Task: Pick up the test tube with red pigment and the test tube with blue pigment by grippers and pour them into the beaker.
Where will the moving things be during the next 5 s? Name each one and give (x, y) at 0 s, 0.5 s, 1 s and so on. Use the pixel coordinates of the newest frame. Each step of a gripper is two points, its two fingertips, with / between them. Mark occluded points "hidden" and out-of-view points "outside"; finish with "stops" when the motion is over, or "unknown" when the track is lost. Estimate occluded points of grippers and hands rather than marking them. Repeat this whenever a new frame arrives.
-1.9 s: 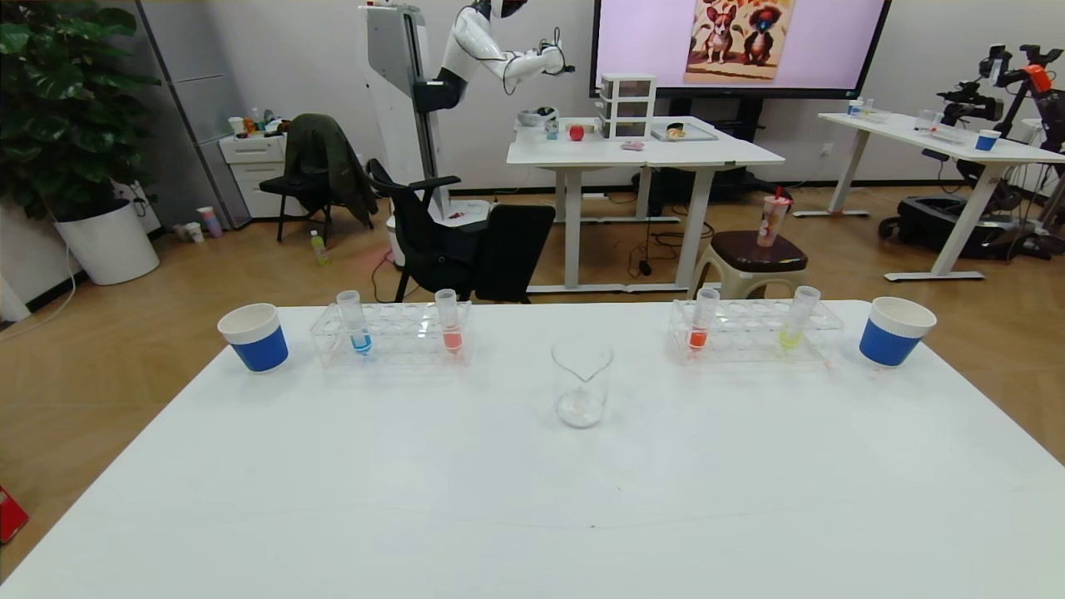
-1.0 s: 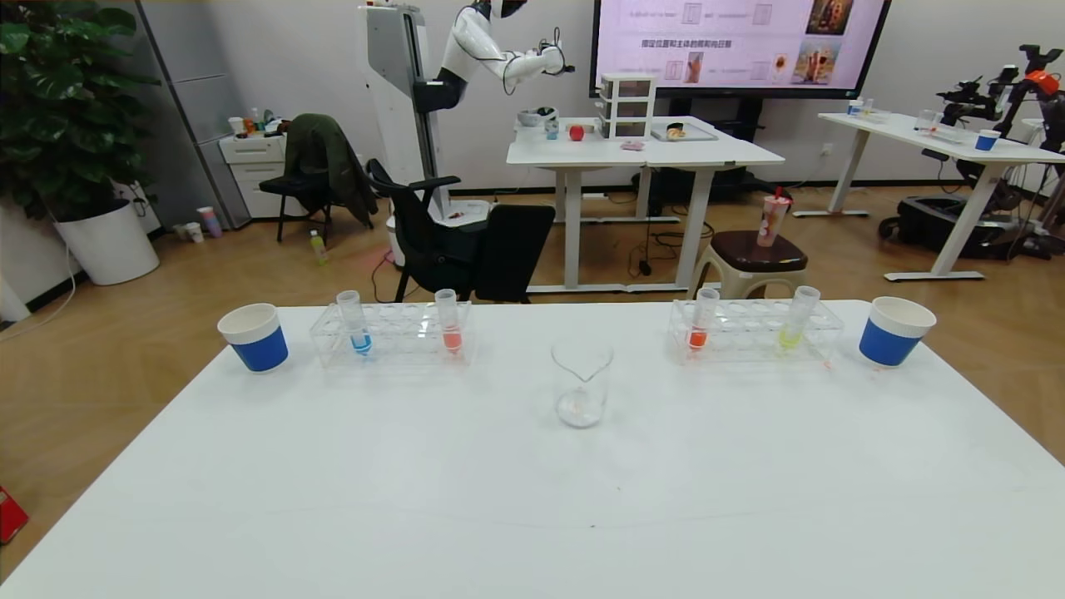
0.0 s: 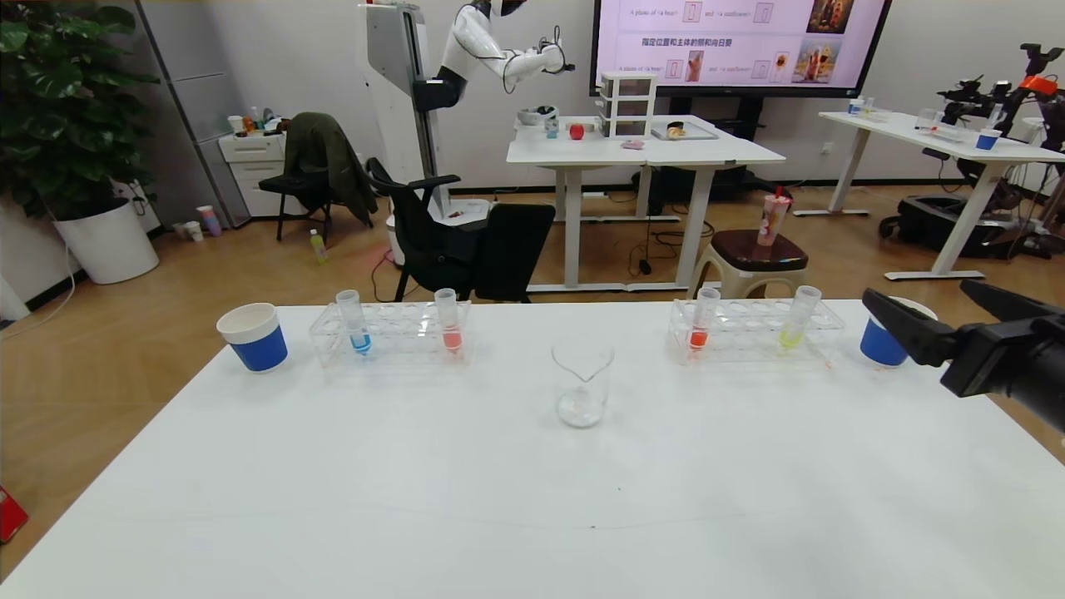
test tube with red pigment: (702, 323) (702, 323) (702, 323) (702, 323) (702, 323) (702, 323) (705, 312) (712, 281) (699, 259) (666, 269) (643, 273)
robot's right gripper: (875, 284)/(965, 280) (785, 301)/(861, 296) (721, 327)/(786, 321) (693, 308)/(753, 303) (686, 299)/(744, 295) (700, 298)/(717, 297) (704, 294)/(719, 293) (712, 254)/(727, 253) (693, 230)/(709, 225) (654, 257)/(667, 241) (620, 260)/(632, 240)

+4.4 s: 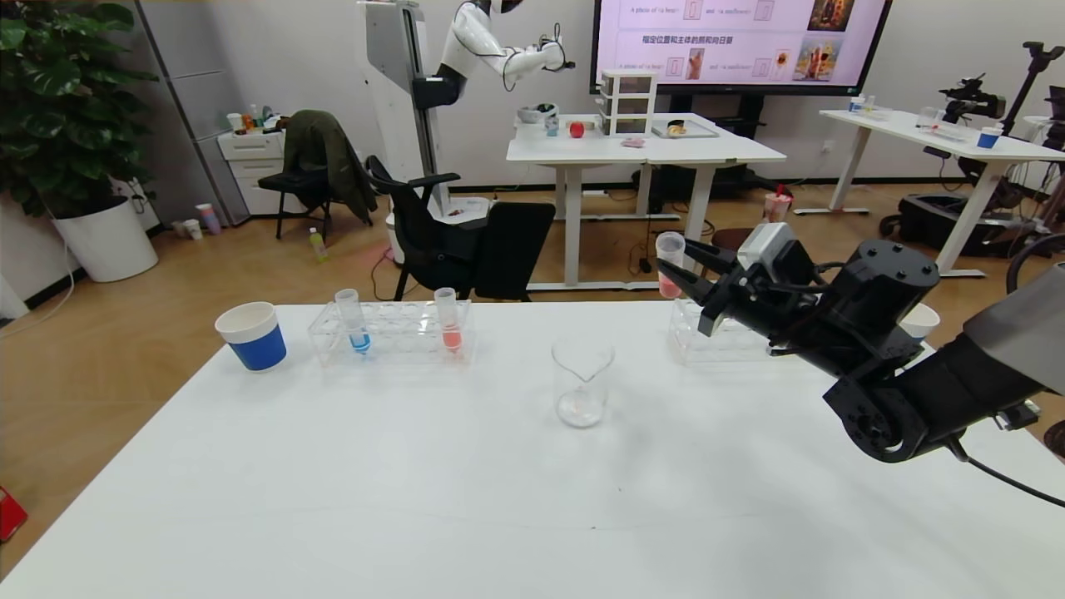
test tube with red pigment: (671, 268) (647, 272) (624, 277) (603, 281) (609, 287) (605, 294) (601, 292) (603, 285) (636, 242) (686, 200) (724, 246)
robot's right gripper: (662, 251)/(675, 237) (626, 257)/(638, 238) (602, 268)/(612, 248) (598, 287)/(605, 269) (597, 297)/(602, 281) (594, 306)/(599, 291) (592, 303)/(596, 291) (588, 303)/(591, 290) (619, 243)/(630, 225) (679, 178)/(699, 169) (721, 218)/(740, 212)

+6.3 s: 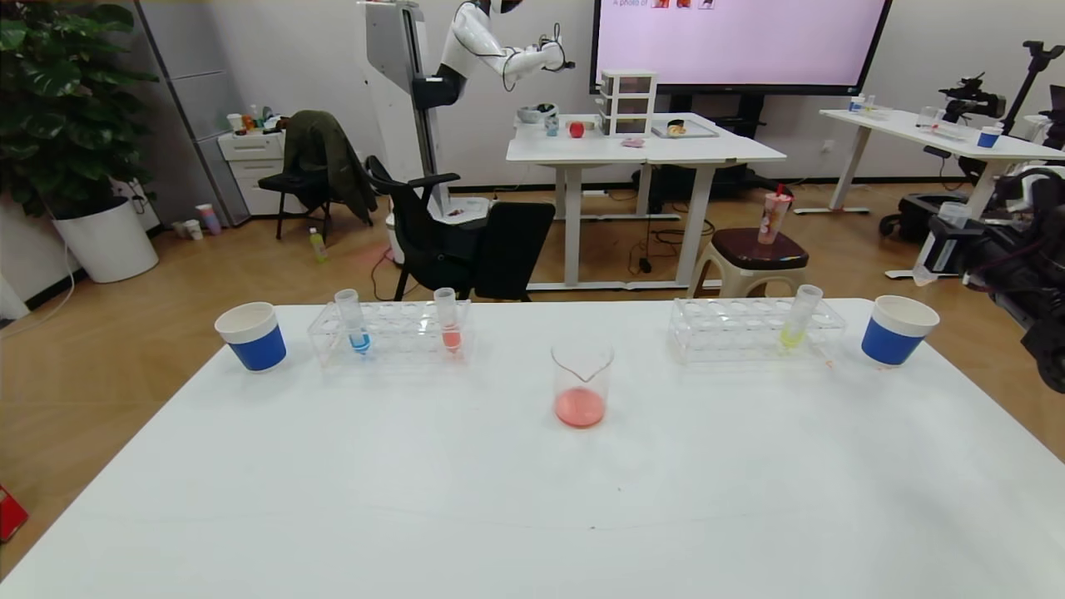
test tube with red pigment: (938, 245) (927, 281) (907, 304) (887, 319) stops
robot's right gripper: (938, 214)/(960, 216) (928, 254)/(948, 256) (911, 277)/(930, 279) (877, 278)/(949, 286) (833, 243)/(903, 250) (812, 209)/(890, 209) (1037, 168)/outside outside outside outside outside

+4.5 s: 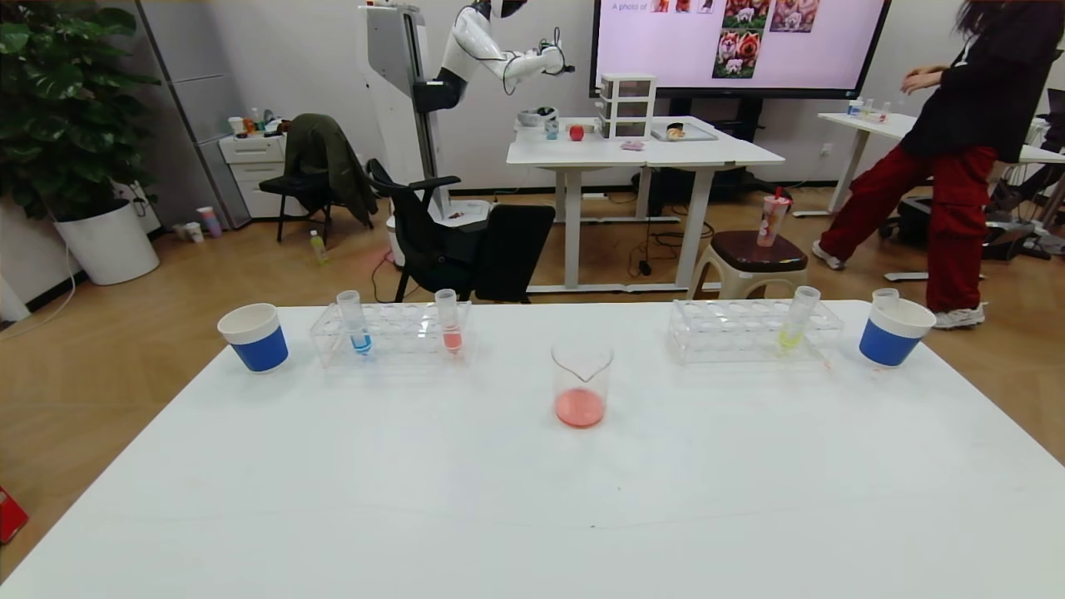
robot's left gripper: outside outside outside outside/(32, 505) (109, 251)/(223, 257) (254, 288)/(335, 290) (286, 319)/(359, 319) (305, 314)/(373, 312) (321, 300)/(384, 298) (332, 300)/(373, 299) (346, 295)/(363, 294)

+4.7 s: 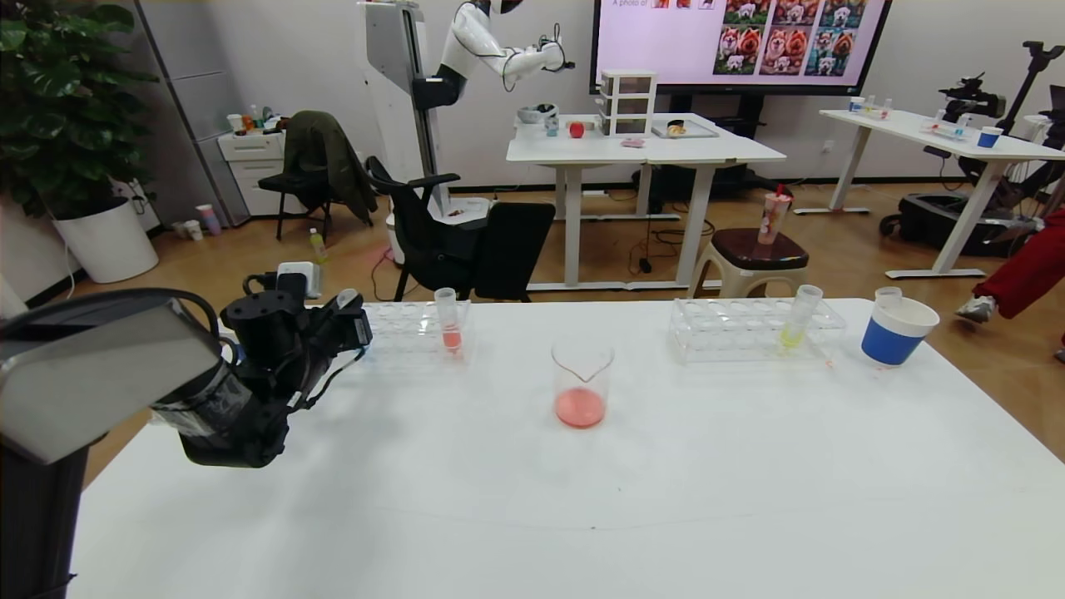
test tube with blue pigment: (354, 324) (351, 310) (410, 282) (473, 252) (530, 229) (546, 246) (561, 264) (573, 279) (566, 283) (559, 287) (555, 289)
robot's left gripper: (348, 299)/(359, 299) (346, 286)/(363, 286) (345, 238)/(363, 238) (433, 183)/(453, 186) (544, 198)/(562, 213) (567, 234)/(580, 255) (583, 248)/(592, 270) (596, 278)/(599, 299) (583, 289)/(585, 308) stops

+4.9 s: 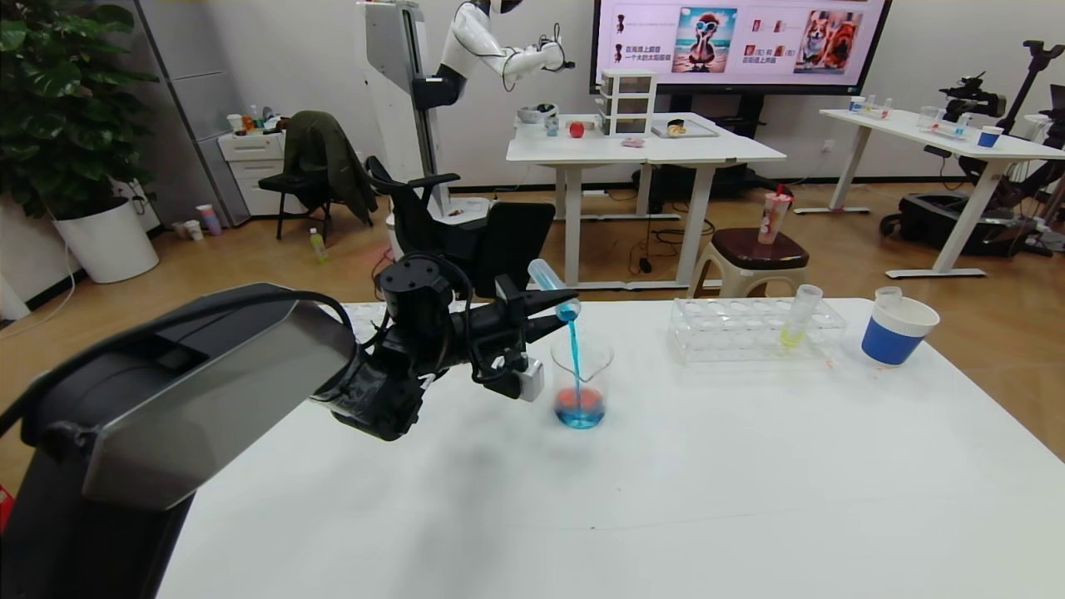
test tube with blue pigment: (554, 289) (556, 287) (558, 285) (549, 272) (521, 263) (506, 286) (456, 279) (310, 263) (211, 266) (224, 274) (241, 297)
robot's left gripper: (581, 297)/(581, 314) (581, 306)/(579, 320) (583, 307)/(580, 321) (583, 264)/(588, 284) (524, 210)/(544, 221) (501, 266)/(522, 267) (464, 247)/(485, 247) (293, 228)/(315, 226) (194, 239)/(216, 235) (208, 243)/(229, 239) (231, 277)/(250, 272)

